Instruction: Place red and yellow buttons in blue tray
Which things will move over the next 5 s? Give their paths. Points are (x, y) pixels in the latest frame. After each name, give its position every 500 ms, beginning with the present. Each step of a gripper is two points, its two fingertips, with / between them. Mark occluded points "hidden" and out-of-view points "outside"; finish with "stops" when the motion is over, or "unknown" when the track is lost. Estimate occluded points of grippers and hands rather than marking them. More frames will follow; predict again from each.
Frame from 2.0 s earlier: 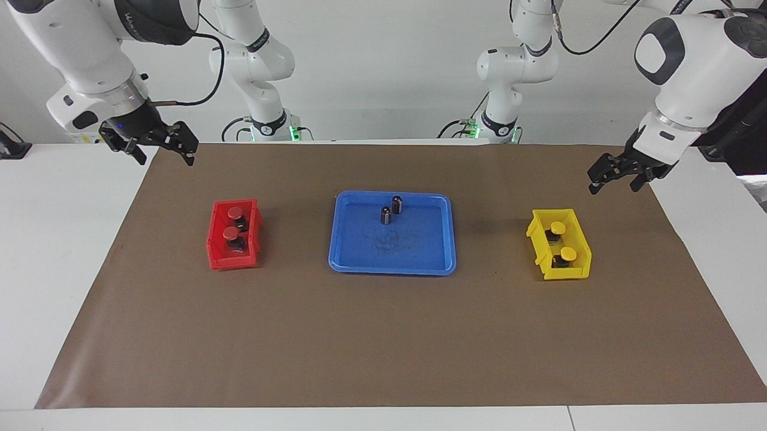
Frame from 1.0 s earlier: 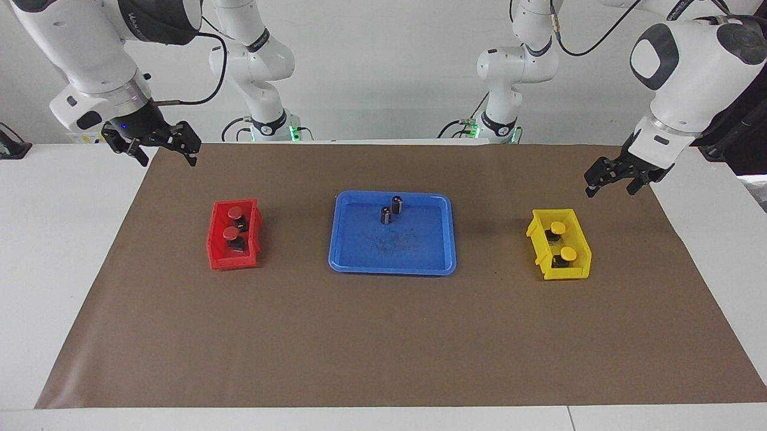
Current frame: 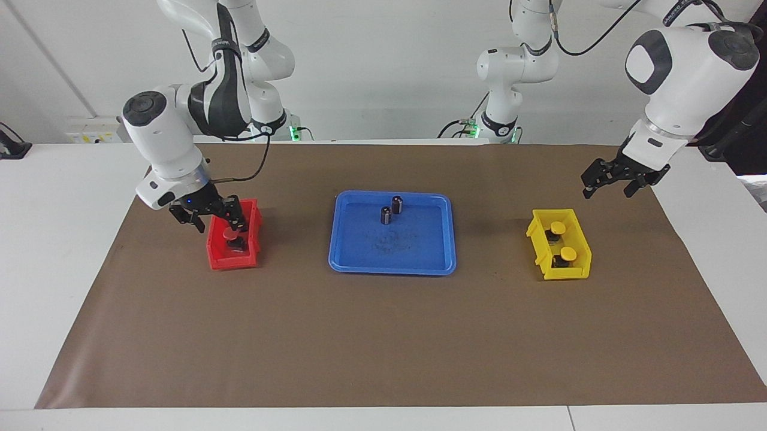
red push button: (234, 239) (234, 239) (234, 239) (234, 239) (234, 239) (228, 231) (313, 230) (370, 236) (378, 239) stops
robot's left gripper: (589, 196)/(628, 194) (590, 199)/(628, 197) (589, 199)/(627, 197) (590, 197)/(628, 195) (593, 193)/(631, 191) (588, 189)/(627, 188) (588, 190)/(627, 188) (586, 195)/(623, 193) (574, 228)/(601, 226) (569, 245)/(592, 242) (563, 256)/(586, 254)
robot's right gripper: (206, 232)/(235, 231) (215, 237)/(239, 236) (218, 238)/(241, 236) (219, 238)/(241, 236) (224, 236)/(240, 235) (217, 230)/(233, 229) (292, 226)/(309, 226) (369, 231)/(385, 231) (372, 236)/(387, 236) (365, 238)/(388, 238) (278, 219)/(306, 217)

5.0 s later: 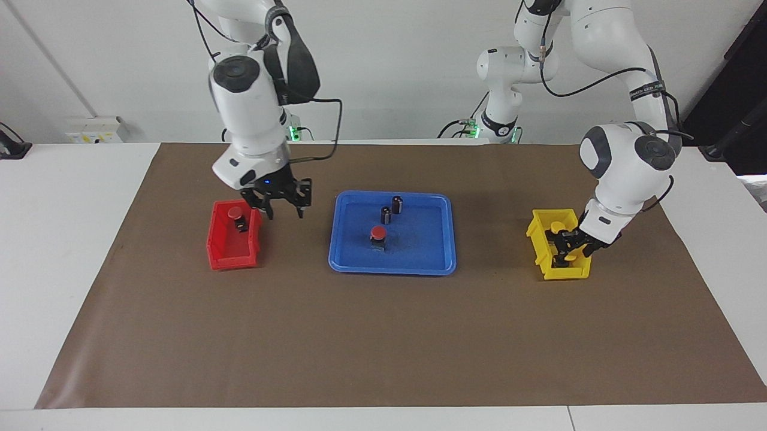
red push button: (237, 219) (237, 219) (237, 219) (237, 219) (237, 219) (237, 219) (236, 219) (235, 215) (312, 222) (343, 229) (346, 236)
yellow push button: (564, 257) (565, 257) (567, 252) (488, 241) (440, 244) (417, 248) (409, 244) stops
robot's left gripper: (563, 256)/(586, 254) (559, 257)/(580, 255) (574, 249)/(588, 246) (489, 237)/(505, 235) (434, 243)/(449, 242) (411, 246)/(425, 246) (402, 242)/(421, 242) (412, 236)/(439, 234) (499, 222)/(532, 218) (578, 193)/(615, 190) (586, 216)/(615, 212)
robot's right gripper: (271, 217)/(299, 216) (222, 208)/(246, 205) (219, 213)/(243, 210) (222, 218)/(245, 215) (225, 219)/(247, 216) (227, 218)/(247, 215) (231, 217)/(245, 216) (218, 213)/(233, 210) (300, 219)/(316, 219) (338, 228)/(353, 228) (340, 233)/(354, 233)

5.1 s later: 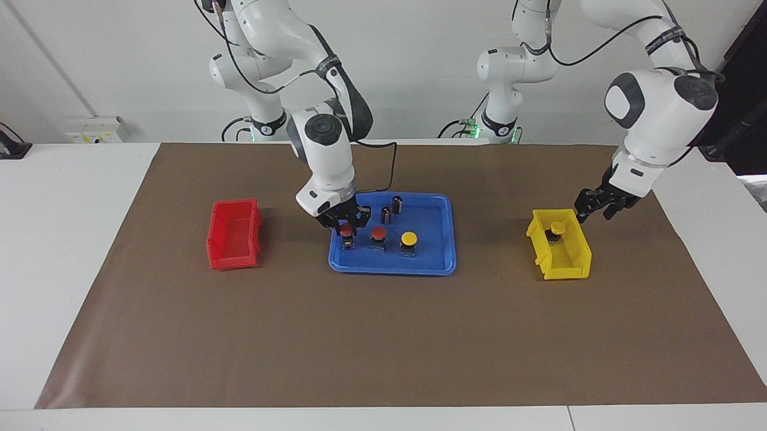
yellow push button: (555, 232) (555, 232) (555, 232) (549, 232) (525, 232) (501, 231) (466, 237) (440, 242) (434, 244) stops
robot's left gripper: (581, 220)/(606, 217) (560, 228)/(582, 225) (551, 231)/(573, 228) (550, 232)/(570, 230) (561, 229)/(575, 228) (521, 216)/(537, 217) (450, 241)/(466, 242) (435, 239)/(450, 240) (429, 243)/(443, 244) (428, 244)/(447, 245) (438, 223)/(470, 223)
robot's right gripper: (340, 234)/(354, 234) (338, 237)/(355, 238) (328, 233)/(352, 234) (232, 188)/(272, 194) (157, 154)/(199, 157) (135, 156)/(176, 160) stops

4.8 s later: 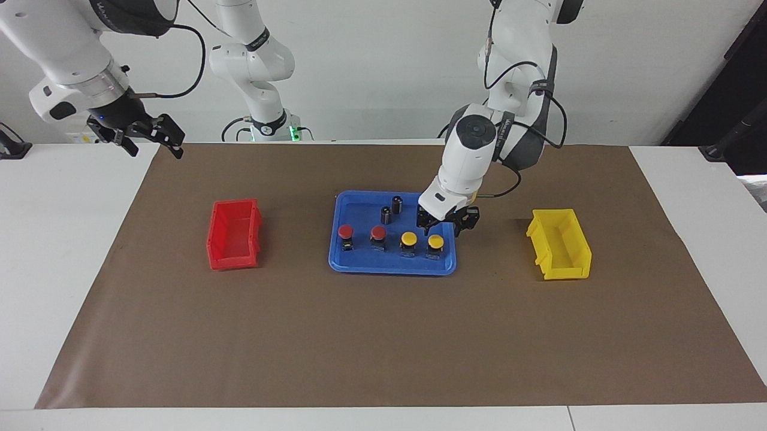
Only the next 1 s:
robot's left gripper: (428, 234)/(456, 234) (477, 210)/(514, 209) (570, 183)/(610, 183)

